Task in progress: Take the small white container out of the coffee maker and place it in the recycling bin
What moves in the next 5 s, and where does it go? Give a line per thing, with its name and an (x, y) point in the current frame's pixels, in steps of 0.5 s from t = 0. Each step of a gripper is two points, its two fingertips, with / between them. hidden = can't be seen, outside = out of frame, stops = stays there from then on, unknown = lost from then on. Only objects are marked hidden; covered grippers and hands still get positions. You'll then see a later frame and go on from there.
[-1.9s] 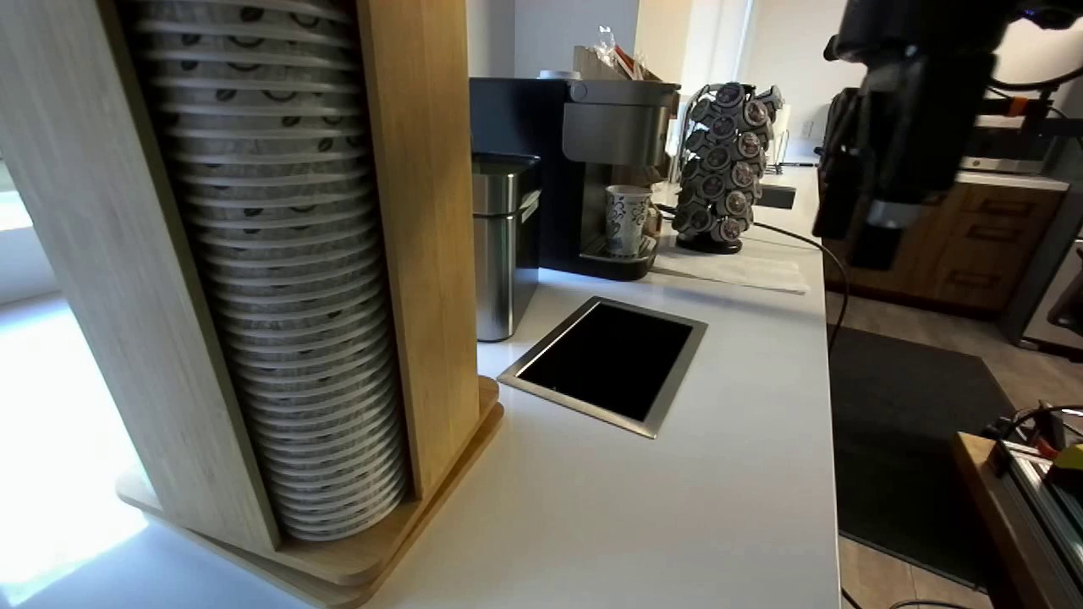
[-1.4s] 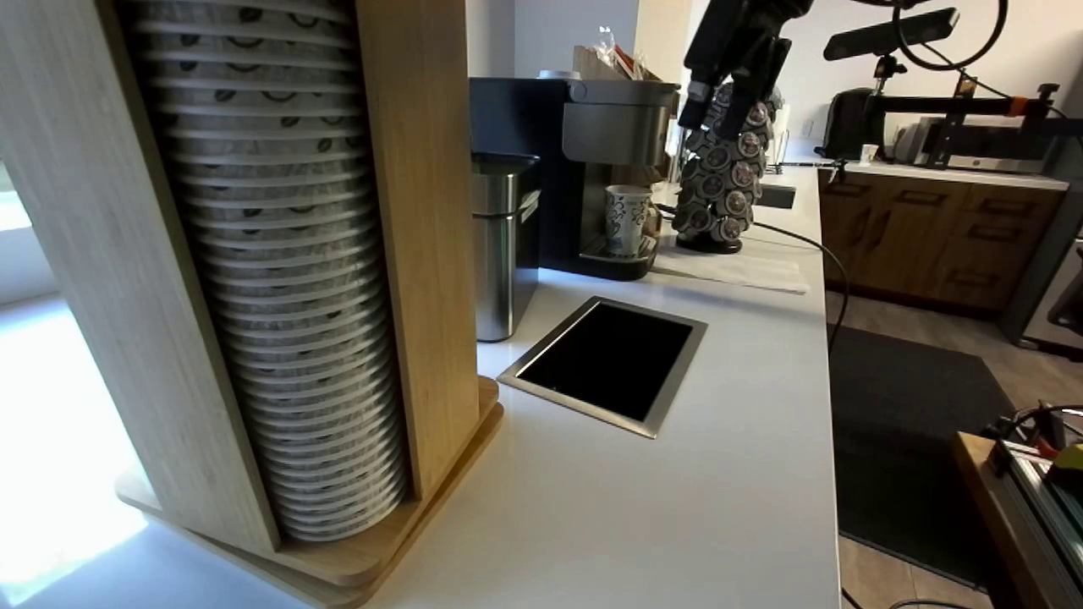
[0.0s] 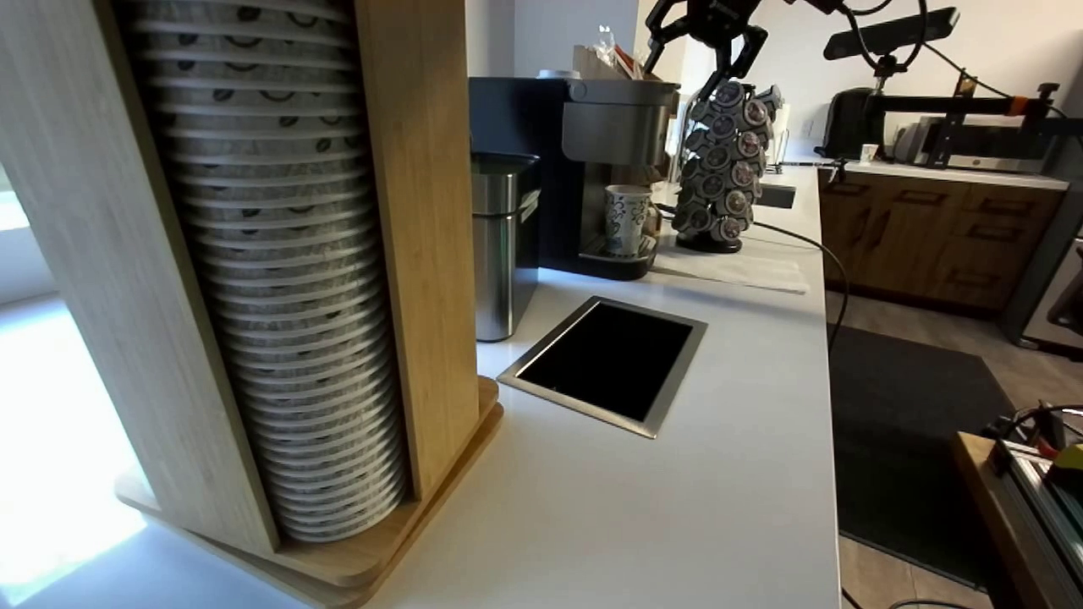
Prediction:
coffee maker lid with grey handle: (621, 91) (621, 91) (621, 91) (621, 87) (613, 77) (600, 64) (587, 52) stops
gripper: (699, 99)/(648, 74) (688, 87)/(644, 55) (677, 98)/(635, 64) (675, 95)/(635, 58) (665, 58)/(629, 14) (640, 29)/outside (623, 10)/outside outside (692, 1)/outside (683, 31)/(650, 20) (663, 49)/(637, 40)

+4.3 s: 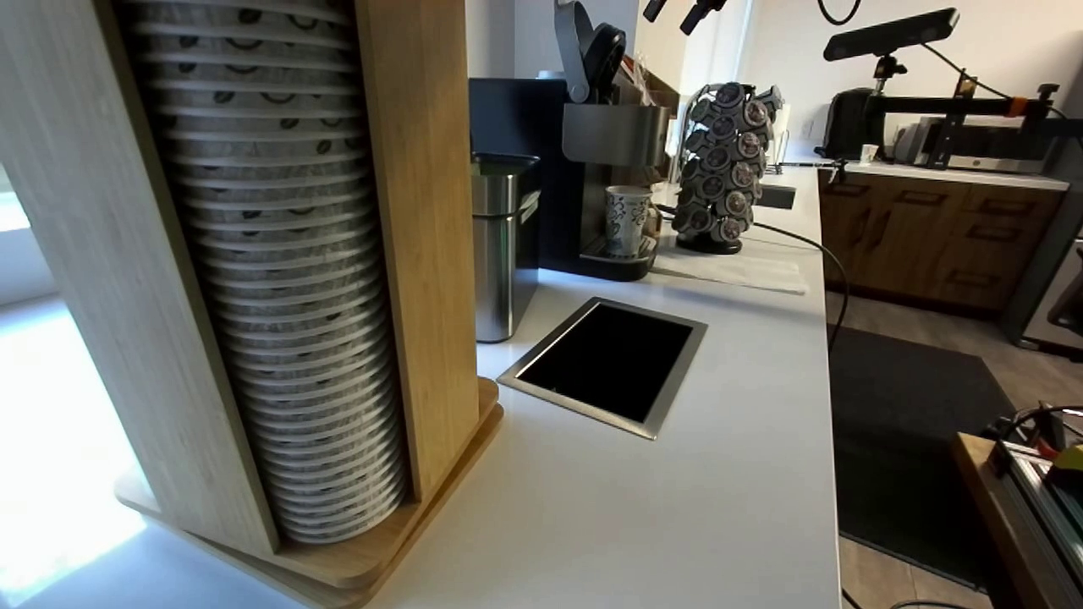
gripper: (683, 31)/(650, 19) (672, 38)/(642, 28) (654, 66)/(634, 58) (649, 70)/(629, 62) (634, 87)/(618, 85) (637, 88)/(621, 86) (625, 99)/(613, 98) (623, 99)/(613, 97) (629, 100)/(621, 99) stops

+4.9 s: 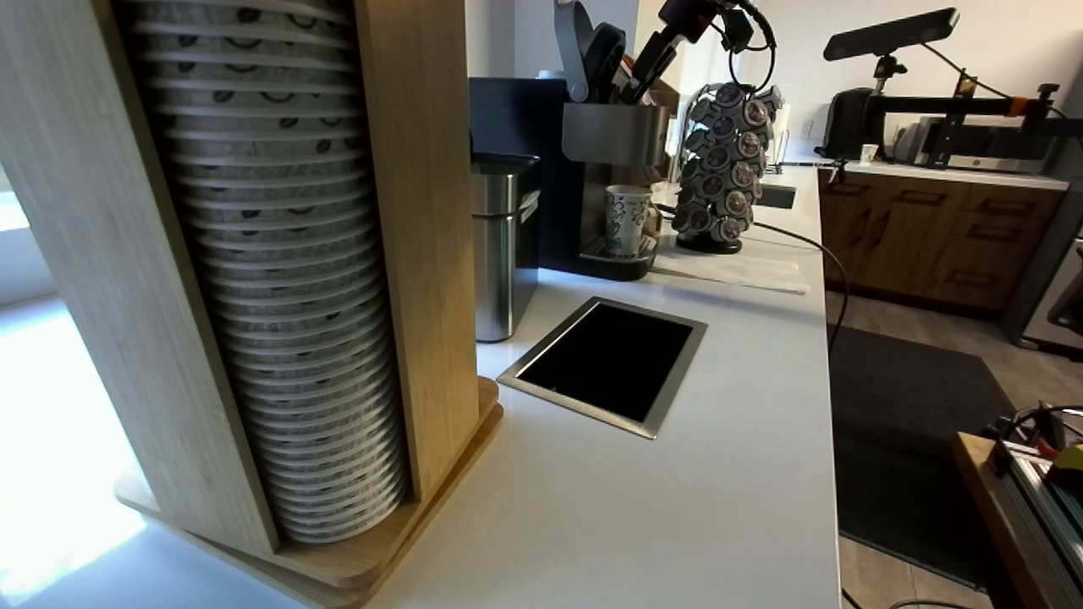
small white coffee pod: hidden hidden hidden hidden hidden hidden (654, 65) (648, 70) (590, 93) (515, 100) (497, 121)
gripper: (630, 104)/(624, 103) (629, 104)/(624, 103) (630, 105)/(625, 105) (630, 104)/(625, 104) (630, 102)/(625, 101) (636, 72)/(632, 70) (652, 46)/(649, 42) (646, 57)/(649, 49) (575, 78)/(575, 71) (512, 76)/(501, 69) (494, 95)/(478, 90)

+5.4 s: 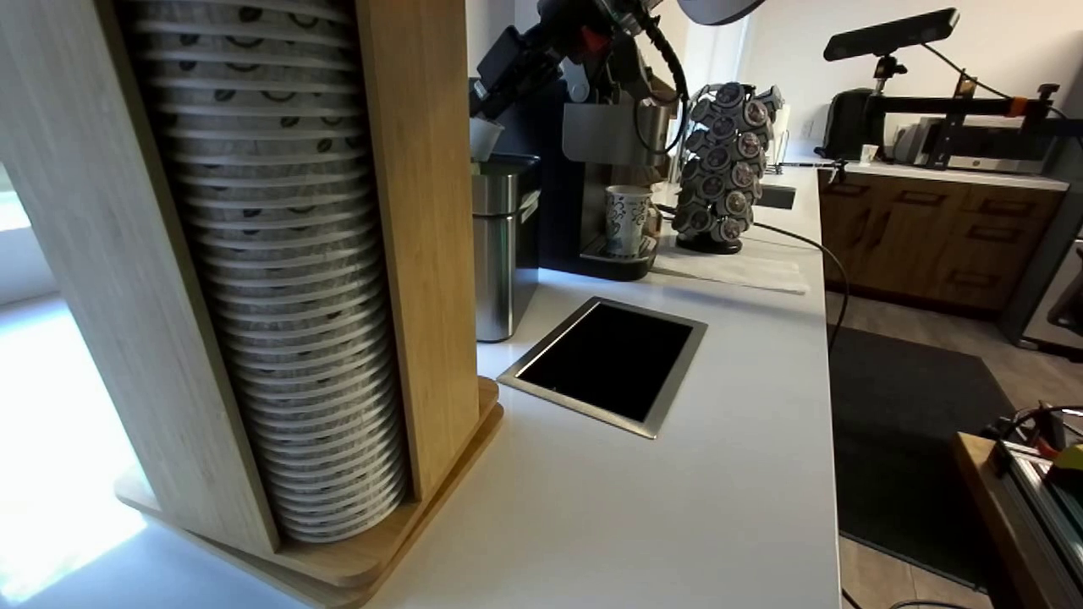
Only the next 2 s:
gripper: (484, 113)/(466, 110) (480, 129)/(453, 126) (512, 108)/(482, 110) (641, 39)/(617, 38) outside

